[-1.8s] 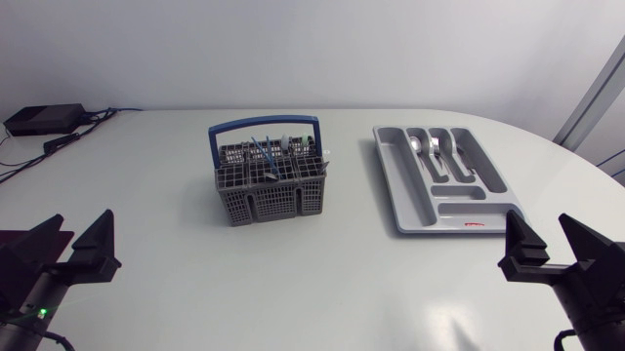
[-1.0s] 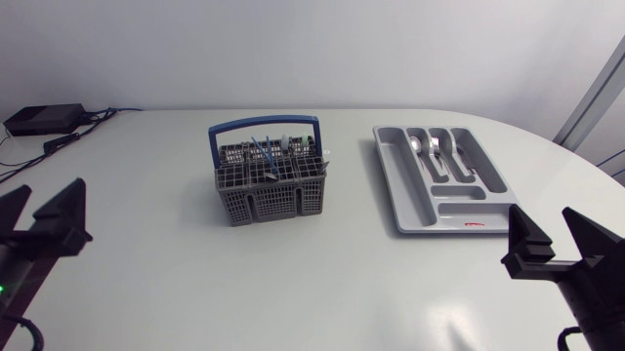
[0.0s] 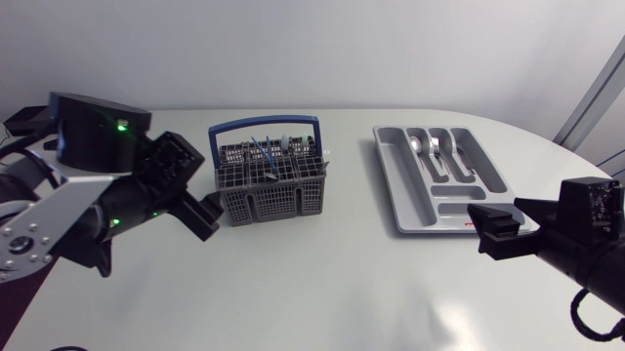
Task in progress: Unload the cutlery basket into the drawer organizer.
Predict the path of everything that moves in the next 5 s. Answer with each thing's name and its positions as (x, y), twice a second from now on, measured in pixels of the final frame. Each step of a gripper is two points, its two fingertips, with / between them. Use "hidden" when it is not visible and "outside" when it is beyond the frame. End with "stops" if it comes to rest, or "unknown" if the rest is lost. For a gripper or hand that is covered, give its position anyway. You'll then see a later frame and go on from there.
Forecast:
small metal spoon: (275, 188) (275, 188) (275, 188) (275, 188) (275, 188) (275, 188) hidden hidden (265, 158) (285, 156) (338, 167)
robot's left gripper: (182, 165)/(219, 202) (241, 166)/(257, 212) (264, 167)/(268, 208) (269, 176)/(268, 193) (268, 175)/(267, 186) (270, 178)/(270, 185) (273, 180)/(273, 182) (271, 178)/(271, 179) (265, 161)/(265, 162) (262, 143)/(262, 144) (332, 150)/(333, 151)
robot's right gripper: (465, 208)/(514, 204) (451, 223)/(495, 198) (438, 221)/(478, 189) (432, 232)/(470, 198) (431, 239)/(468, 205) (432, 243)/(470, 209) (433, 244)/(471, 210) (432, 248)/(469, 214) (433, 251)/(471, 215) (447, 237)/(493, 201) (428, 219)/(470, 183)

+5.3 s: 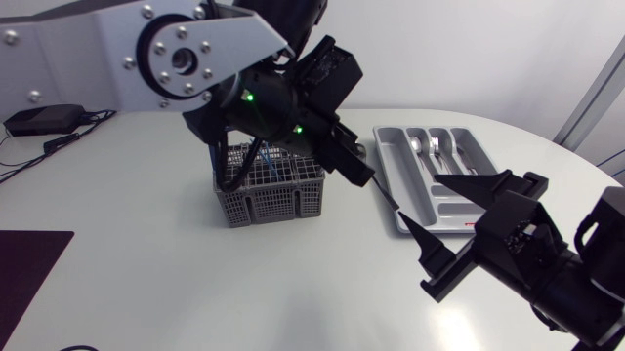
small metal spoon: (377, 178) (393, 187) (391, 186) (389, 184) (402, 189) (431, 197) (460, 204) (473, 209) (477, 220) (472, 222) (472, 222)
robot's left gripper: (354, 163)/(355, 165) (369, 171)/(371, 173) (364, 167)/(366, 168) (367, 169)/(369, 170) (363, 167)/(377, 176) (318, 126)/(347, 142) (324, 146)/(348, 174) (319, 149)/(340, 178) (314, 146)/(333, 175) (315, 148)/(332, 177) (318, 165)/(329, 182)
robot's right gripper: (397, 215)/(434, 178) (373, 194)/(396, 169) (375, 188)/(388, 174) (379, 184)/(384, 178) (379, 188)/(380, 187) (419, 197)/(419, 196) (450, 210)/(450, 210) (472, 203)/(472, 202) (472, 224)/(472, 223) (474, 225)/(473, 200) (480, 232)/(482, 195)

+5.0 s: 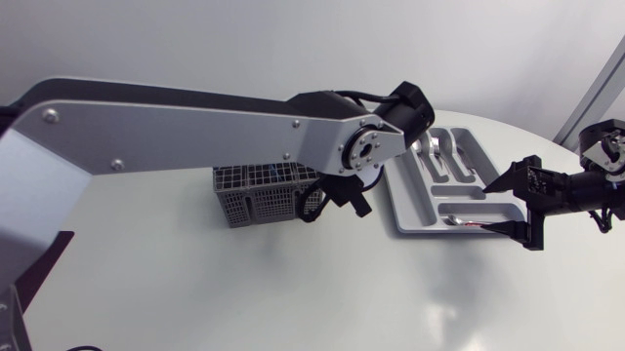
small metal spoon: hidden hidden hidden hidden hidden hidden (341, 125) (353, 144) (362, 156) (367, 161) (368, 162)
robot's left gripper: (318, 165)/(329, 182) (316, 167)/(326, 182) (314, 168)/(320, 178) (318, 173)/(321, 177) (320, 172)/(320, 172) (325, 143)/(326, 143) (330, 107)/(331, 108) (337, 123)/(338, 123) (350, 139)/(351, 139) (354, 146)/(355, 147) (356, 147)/(357, 147)
robot's right gripper: (480, 232)/(482, 195) (479, 242)/(482, 204) (479, 251)/(482, 211) (478, 254)/(481, 213) (477, 257)/(479, 217) (476, 261)/(479, 219) (471, 233)/(482, 189) (416, 201)/(440, 162) (375, 185)/(398, 160) (360, 165)/(377, 150) (364, 162)/(369, 158)

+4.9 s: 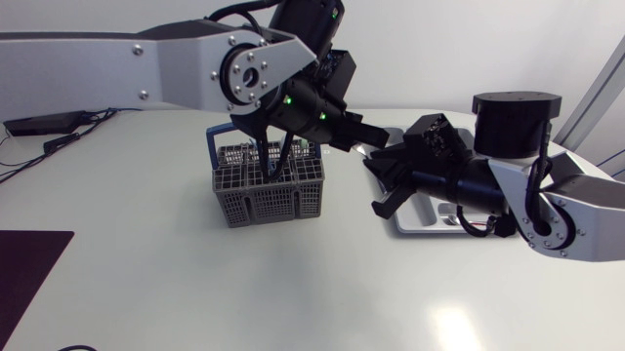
small metal spoon: (368, 162) (369, 162) (405, 180) (440, 199) (471, 204) (479, 213) (473, 219) stops
robot's left gripper: (355, 147)/(356, 147) (355, 148)/(357, 148) (322, 126)/(349, 132) (263, 114)/(291, 126) (248, 147)/(271, 163) (236, 138)/(259, 156) (227, 155)/(250, 165) (251, 151)/(275, 160) (259, 145)/(286, 156) (267, 148)/(283, 155) (275, 151)/(277, 152)
robot's right gripper: (363, 163)/(371, 156) (363, 161)/(364, 161) (367, 182)/(367, 182) (427, 206)/(427, 206) (465, 207)/(465, 206) (474, 215)/(474, 215) (477, 229)/(478, 203) (478, 235)/(482, 199) (477, 235)/(481, 199) (474, 238)/(479, 201) (473, 240)/(477, 203)

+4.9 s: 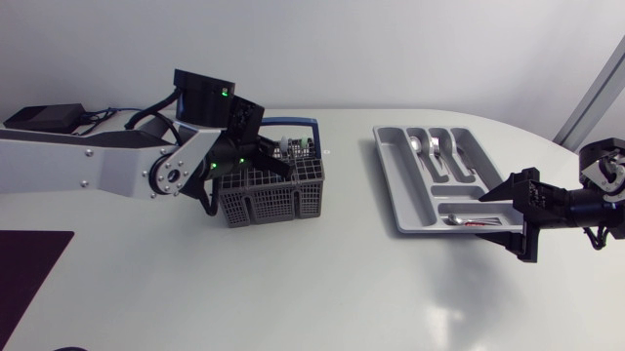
blue straw: hidden (272, 166) (265, 147) (267, 137) (305, 166) (335, 180) (344, 185) (348, 186) (360, 183) (385, 174) (411, 165)
robot's left gripper: (273, 150)/(276, 151) (273, 137)/(273, 137) (255, 111)/(256, 111) (258, 103)/(258, 103) (299, 132)/(300, 132) (330, 142)/(330, 142) (339, 148)/(339, 148) (338, 148)/(344, 150) (262, 76)/(288, 76) (253, 115)/(280, 129) (259, 135)/(286, 154)
robot's right gripper: (473, 239)/(478, 203) (474, 242)/(479, 204) (475, 242)/(480, 200) (444, 232)/(457, 179) (383, 230)/(399, 177) (349, 211)/(360, 175) (344, 203)/(348, 189) (346, 200)/(346, 199) (381, 193)/(382, 192) (405, 165)/(406, 165) (412, 175)/(413, 175)

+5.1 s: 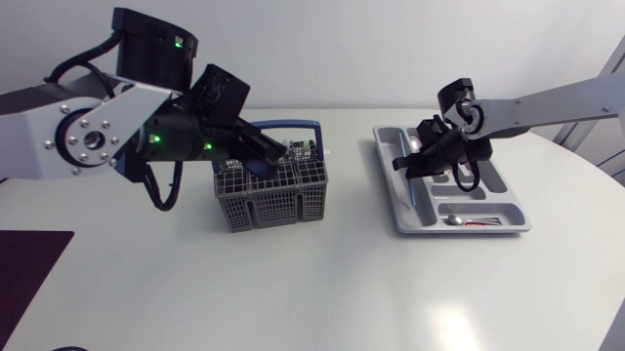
blue straw: (407, 169) (402, 185) (403, 186) (403, 186) (403, 186) (403, 186) (403, 186) (403, 186) (403, 186) hidden hidden
blue straw: hidden hidden hidden hidden (270, 169) (270, 155) (278, 129) (302, 145) (320, 174) (328, 180) (332, 181)
robot's left gripper: (260, 139)/(287, 159) (257, 146)/(286, 167) (250, 161)/(281, 177) (253, 154)/(278, 163) (261, 156)/(268, 158) (268, 140)/(268, 141) (261, 95)/(262, 95) (299, 124)/(300, 124) (318, 145)/(318, 145) (324, 153)/(324, 153) (326, 155)/(326, 155)
robot's right gripper: (408, 178)/(409, 178) (398, 186)/(414, 185) (402, 182)/(423, 181) (405, 183)/(428, 183) (410, 184)/(432, 183) (410, 178)/(433, 174) (392, 173)/(417, 154) (355, 186)/(378, 157) (335, 201)/(353, 173) (330, 206)/(343, 185) (330, 197)/(334, 190)

